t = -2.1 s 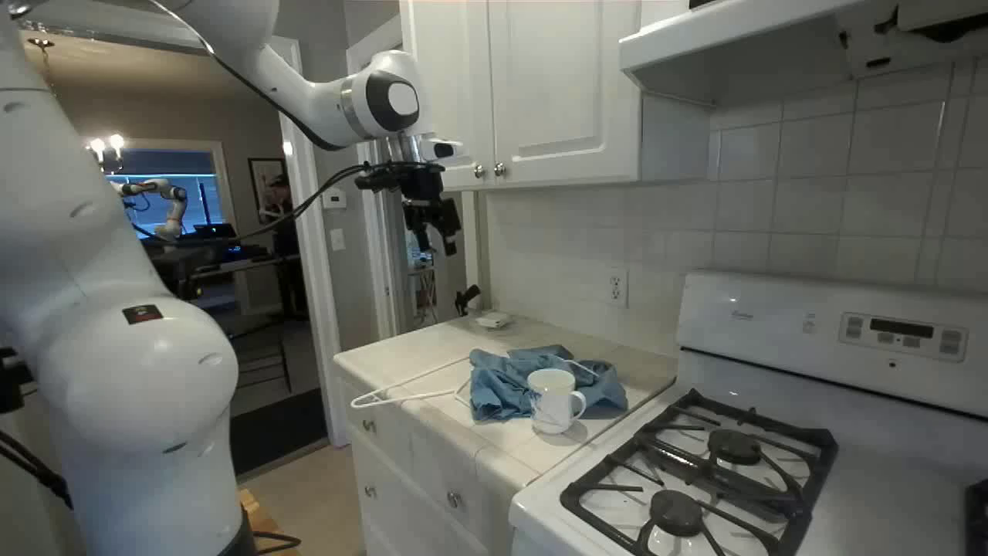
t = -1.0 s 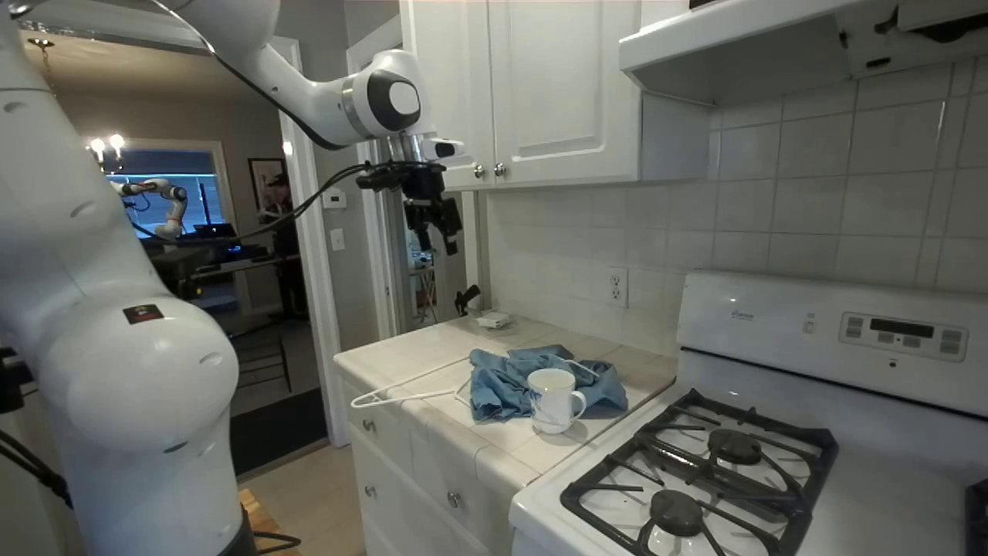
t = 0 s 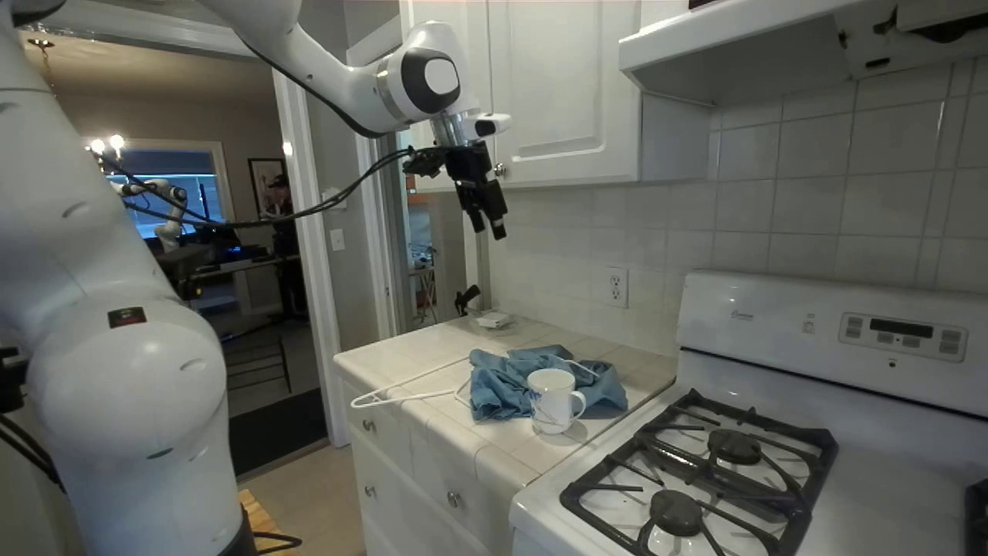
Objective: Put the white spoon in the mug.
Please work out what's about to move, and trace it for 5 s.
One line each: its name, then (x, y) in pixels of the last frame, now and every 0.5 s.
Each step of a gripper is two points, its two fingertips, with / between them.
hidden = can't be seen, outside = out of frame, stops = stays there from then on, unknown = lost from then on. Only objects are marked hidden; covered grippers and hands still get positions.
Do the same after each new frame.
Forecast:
gripper: (502, 237)/(483, 231) (525, 240)/(509, 230) (544, 256)/(530, 243) (546, 257)/(532, 244) (574, 278)/(562, 259) (585, 310)/(576, 288) (592, 317)/(587, 292) (592, 318)/(588, 294) (581, 337)/(578, 314) (579, 338)/(577, 315) (570, 340)/(571, 313)

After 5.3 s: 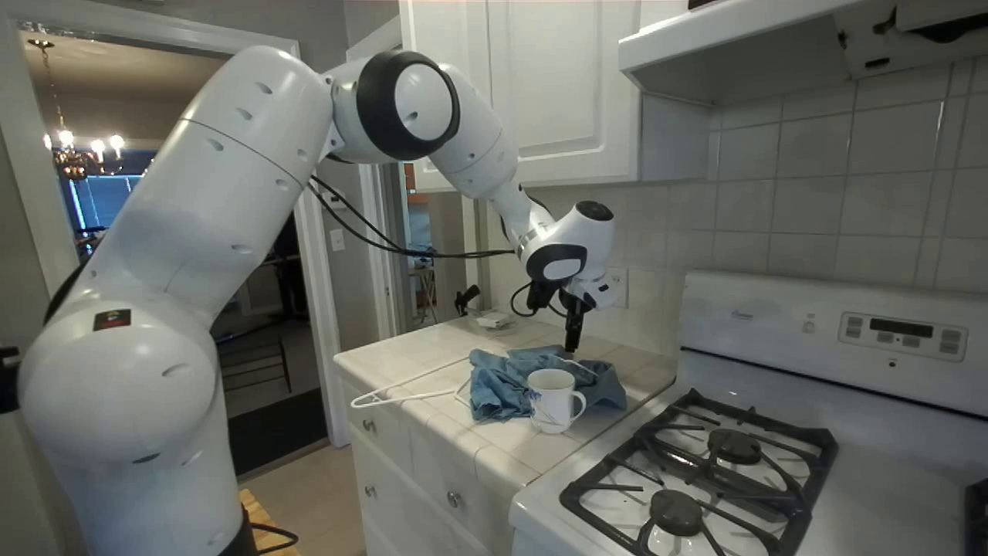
white plastic spoon: (576, 366) (576, 366) (576, 366) (576, 366) (576, 366) (576, 368) (576, 364) (573, 341) (560, 331) (549, 327) (561, 346)
gripper: (570, 350)/(572, 323) (576, 368)/(580, 340) (583, 373)/(587, 346) (585, 374)/(588, 353) (586, 373)/(588, 359) (582, 371)/(583, 361) (581, 367)/(582, 366) (581, 342)/(581, 341) (570, 337)/(570, 335) (560, 323)/(560, 322) (568, 355)/(568, 354)

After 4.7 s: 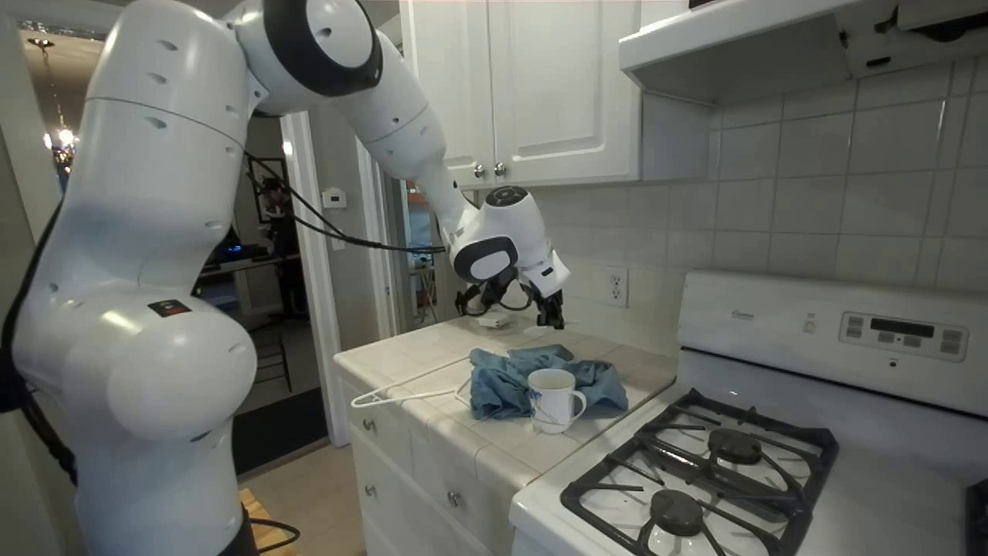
white plastic spoon: (546, 327) (568, 355) (557, 339) (543, 322) (539, 340) (569, 356) (590, 360) (591, 358) (584, 354) (571, 357) (539, 385)
gripper: (559, 328)/(560, 326) (578, 356)/(578, 355) (571, 323)/(572, 322) (554, 318)/(555, 317) (555, 335)/(556, 335) (582, 350)/(583, 349) (606, 356)/(607, 355) (606, 351)/(606, 349) (596, 349)/(597, 347) (585, 352)/(586, 350) (577, 358)/(584, 349)

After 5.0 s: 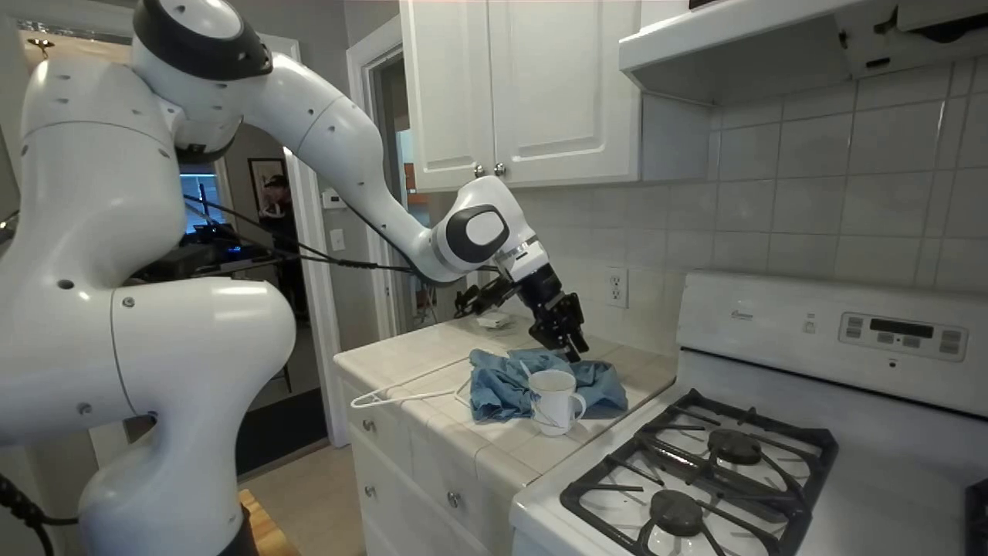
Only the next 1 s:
gripper: (577, 358)/(584, 349) (568, 333)/(584, 310) (548, 301)/(563, 274)

